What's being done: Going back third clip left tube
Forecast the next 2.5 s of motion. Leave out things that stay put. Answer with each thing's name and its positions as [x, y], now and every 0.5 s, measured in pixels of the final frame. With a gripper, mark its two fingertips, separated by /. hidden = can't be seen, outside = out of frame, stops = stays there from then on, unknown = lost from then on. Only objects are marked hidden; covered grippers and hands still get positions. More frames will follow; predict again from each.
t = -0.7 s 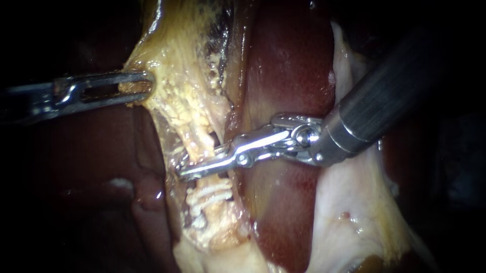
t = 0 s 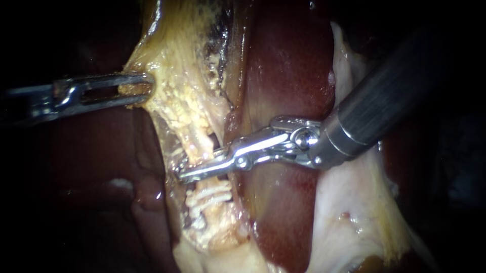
white surgical clip: [200, 169] [199, 166] [198, 163] [197, 161] [204, 161] [214, 160]
yellowish gallbladder with ducts: [191, 109] [190, 109] [189, 110] [189, 110] [195, 112] [208, 115]
left gripper: [150, 77]/[148, 98] [150, 78]/[147, 99] [149, 79]/[146, 100] [149, 80]/[146, 101] [162, 84]/[159, 103] [192, 86]/[189, 103]
right gripper: [178, 172]/[181, 180] [204, 163]/[210, 185] [230, 153]/[239, 191] [259, 131]/[271, 183] [273, 125]/[286, 180] [276, 126]/[288, 181]

